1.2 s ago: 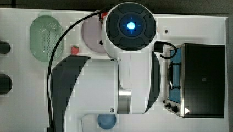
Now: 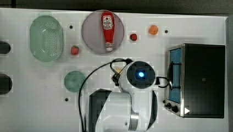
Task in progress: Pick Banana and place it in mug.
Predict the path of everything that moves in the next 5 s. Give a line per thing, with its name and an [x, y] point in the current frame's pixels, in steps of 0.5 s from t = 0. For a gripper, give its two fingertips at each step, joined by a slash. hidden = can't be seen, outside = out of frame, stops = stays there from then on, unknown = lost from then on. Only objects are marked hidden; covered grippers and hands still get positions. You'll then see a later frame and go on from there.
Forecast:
yellow peeled banana: [120, 73] hidden hidden hidden hidden hidden [114, 73] [61, 84] [64, 82] hidden hidden
gripper: [134, 95]/[119, 82] [131, 89]/[115, 83] [128, 81]/[113, 80] [126, 82]/[115, 81] [126, 76]/[119, 76] [129, 79]/[120, 78] [111, 80]/[102, 79] [69, 95]/[61, 94] [65, 96]/[58, 93] [77, 88]/[70, 84] [80, 87]/[65, 78]

